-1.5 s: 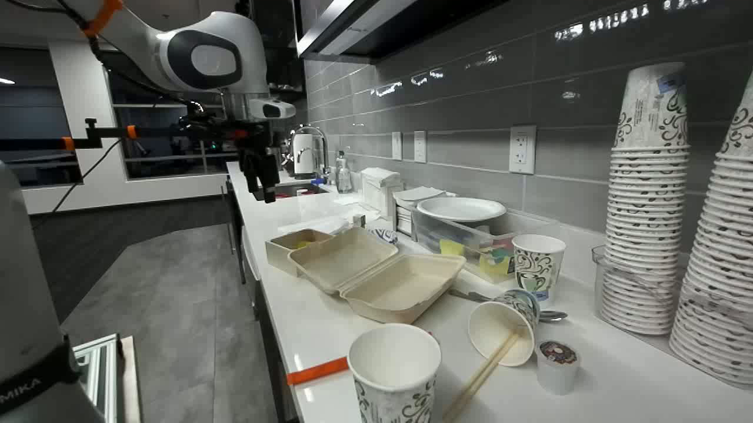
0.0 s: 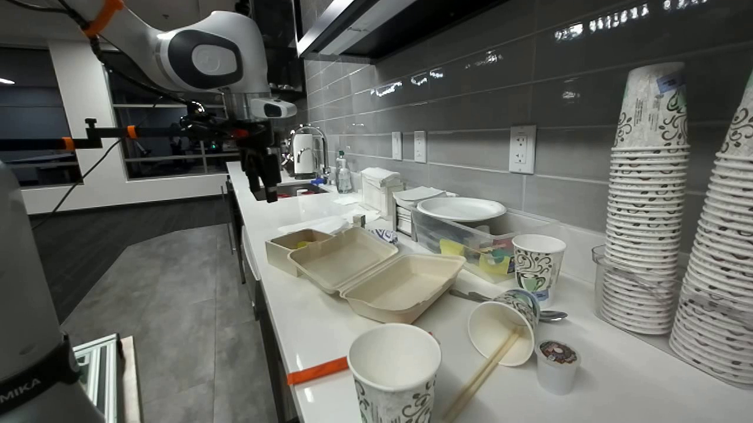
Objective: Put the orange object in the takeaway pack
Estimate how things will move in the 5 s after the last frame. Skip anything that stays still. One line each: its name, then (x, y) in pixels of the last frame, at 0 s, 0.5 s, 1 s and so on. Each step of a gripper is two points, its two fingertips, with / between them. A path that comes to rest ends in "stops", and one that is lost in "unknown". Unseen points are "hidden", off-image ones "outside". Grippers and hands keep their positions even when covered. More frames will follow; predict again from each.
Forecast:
orange plastic strip: (364, 358) (364, 358) (364, 358) (364, 358) (364, 358) (364, 358) (365, 350) (362, 323) (337, 273) (319, 231) (319, 226)
gripper: (274, 201)/(257, 192) (318, 206)/(304, 198) (337, 229)/(329, 216) (358, 271)/(347, 251) (367, 327)/(355, 300) (370, 364)/(358, 332) (378, 363)/(372, 348) (378, 350)/(378, 349) (351, 301)/(351, 301) (330, 246)/(330, 245) (331, 241)/(331, 241)

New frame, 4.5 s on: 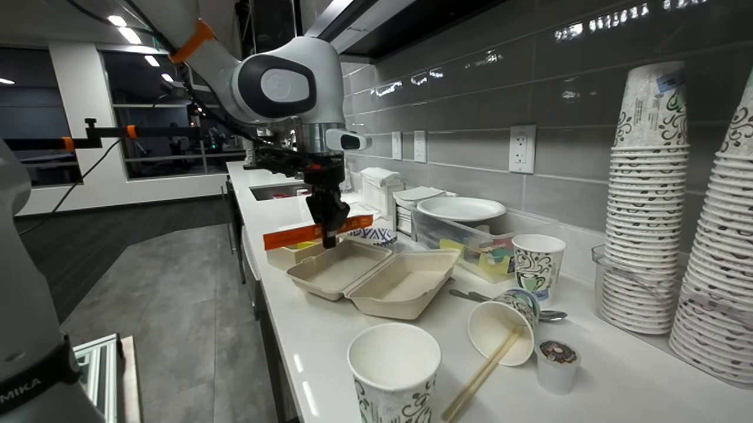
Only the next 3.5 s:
orange plastic strip: (319, 231) (319, 226) (322, 228) (331, 237) (341, 245) (346, 250) (348, 260) (349, 267)
gripper: (330, 248)/(330, 248) (331, 241)/(331, 241) (333, 241)/(333, 241) (341, 250)/(340, 250) (354, 257)/(353, 257) (353, 260)/(353, 260) (354, 256)/(346, 249) (341, 213)/(323, 207)

